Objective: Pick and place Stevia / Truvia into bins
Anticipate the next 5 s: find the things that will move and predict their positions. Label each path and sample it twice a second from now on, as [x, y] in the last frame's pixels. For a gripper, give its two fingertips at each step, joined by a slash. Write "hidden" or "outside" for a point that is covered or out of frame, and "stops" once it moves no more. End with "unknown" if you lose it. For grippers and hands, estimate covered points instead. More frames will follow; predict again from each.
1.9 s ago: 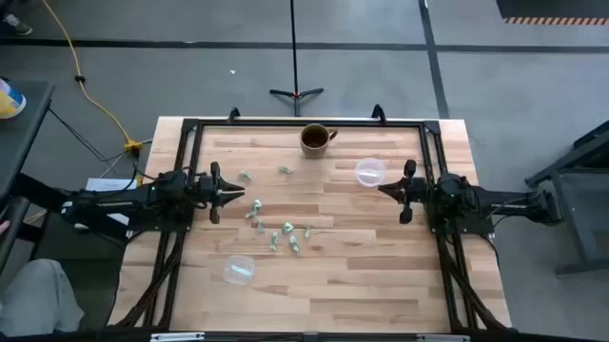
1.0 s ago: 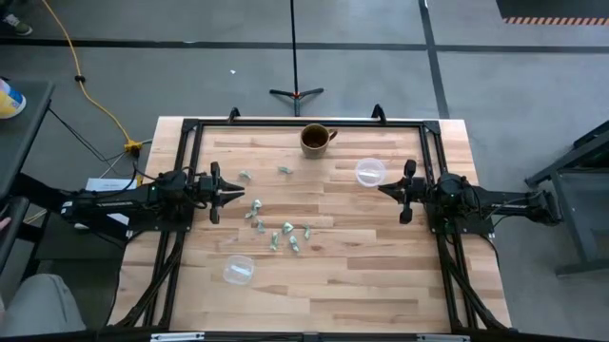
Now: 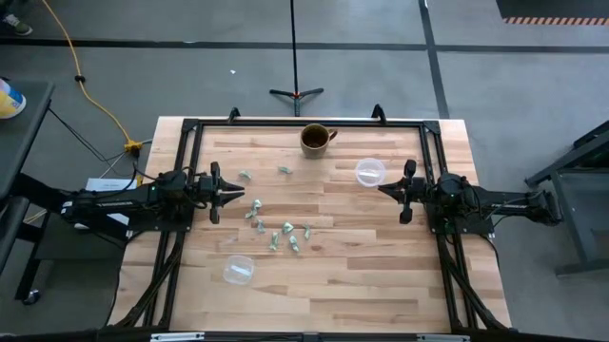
robot's right gripper: [378, 188]/[378, 188] [378, 188]/[378, 188] [378, 188]/[378, 188] [378, 188]/[378, 188] [378, 188]/[378, 188] [380, 181]/[381, 180] [369, 188]/[369, 180] [342, 213]/[337, 198] [315, 232]/[310, 221] [309, 243]/[303, 234] [306, 238]/[299, 228]

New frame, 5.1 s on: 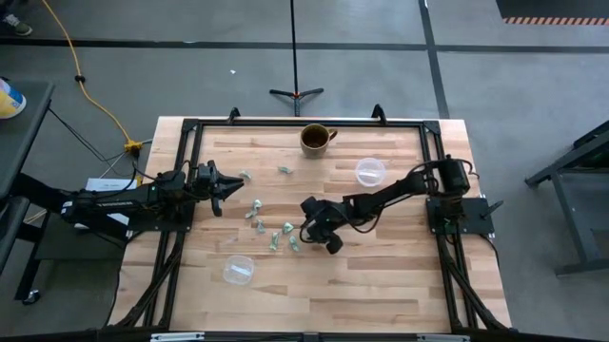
green wrapped candy: [307, 231] hidden hidden hidden hidden hidden hidden hidden hidden hidden [367, 174]
robot's right gripper: [306, 237]/[300, 227] [309, 231]/[304, 224] [311, 231]/[308, 225] [309, 226]/[309, 226] [313, 209]/[313, 209] [346, 179]/[346, 179] [364, 168]/[364, 168] [361, 171]/[363, 165] [299, 188]/[298, 176] [285, 189]/[287, 175] [283, 177]/[285, 164]

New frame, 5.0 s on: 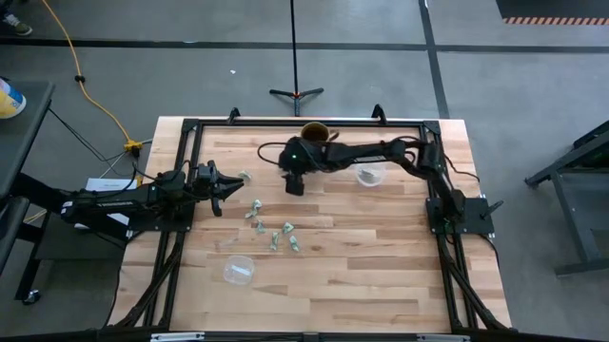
robot's right gripper: [283, 177]/[285, 164] [277, 183]/[277, 171] [275, 177]/[276, 163] [278, 177]/[279, 163] [285, 178]/[286, 164] [288, 173]/[290, 165] [289, 172]/[289, 171] [292, 179]/[292, 179] [337, 176]/[337, 176] [366, 171]/[366, 171] [366, 174]/[369, 169]

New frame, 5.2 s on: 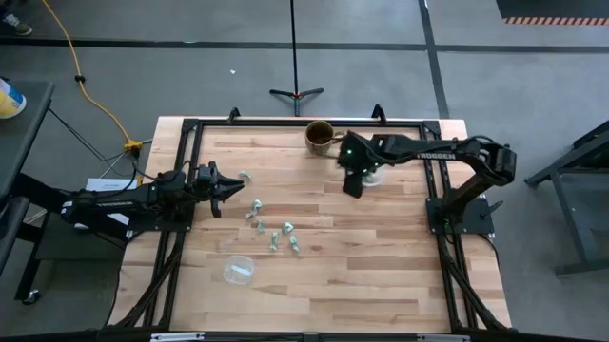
green wrapped candy: [287, 228] [287, 228] [287, 228] [287, 228] [288, 228] [288, 229] hidden hidden hidden hidden [370, 175]
robot's right gripper: [343, 181]/[346, 172] [319, 193]/[318, 187] [306, 222]/[304, 211] [288, 234]/[284, 220] [288, 233]/[285, 223] [287, 228]/[287, 227] [320, 198]/[320, 198] [368, 171]/[368, 171] [366, 174]/[368, 169] [311, 221]/[308, 210] [296, 251]/[291, 237]

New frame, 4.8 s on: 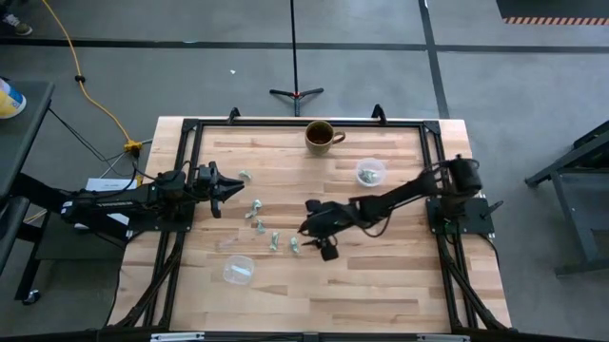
green wrapped candy: [295, 246] [295, 246] [294, 245] [293, 244] [286, 243] [280, 242] [279, 241] [279, 240] hidden hidden hidden
robot's right gripper: [301, 244]/[298, 233] [296, 254]/[290, 238] [296, 253]/[290, 238] [292, 249]/[289, 242] [291, 246]/[291, 245] [283, 248]/[280, 240] [281, 247]/[276, 232] [280, 246]/[277, 235] [282, 241]/[281, 240] [322, 194]/[322, 193] [352, 173]/[353, 173]

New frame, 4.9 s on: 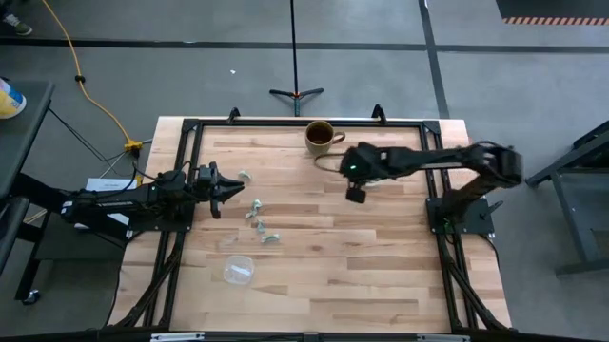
robot's left gripper: [244, 183]/[244, 188] [243, 182]/[244, 187] [243, 182]/[244, 187] [243, 182]/[244, 188] [243, 182]/[244, 188] [245, 172]/[247, 188] [255, 181]/[256, 196] [246, 169]/[249, 182] [243, 167]/[245, 180] [245, 170]/[246, 176] [258, 182]/[258, 184]
robot's right gripper: [347, 176]/[347, 176] [357, 172]/[358, 168] [355, 177]/[357, 168] [374, 191]/[374, 186] [378, 191]/[378, 189] [377, 190]/[378, 188] [378, 188]/[378, 185] [377, 192]/[378, 188] stops

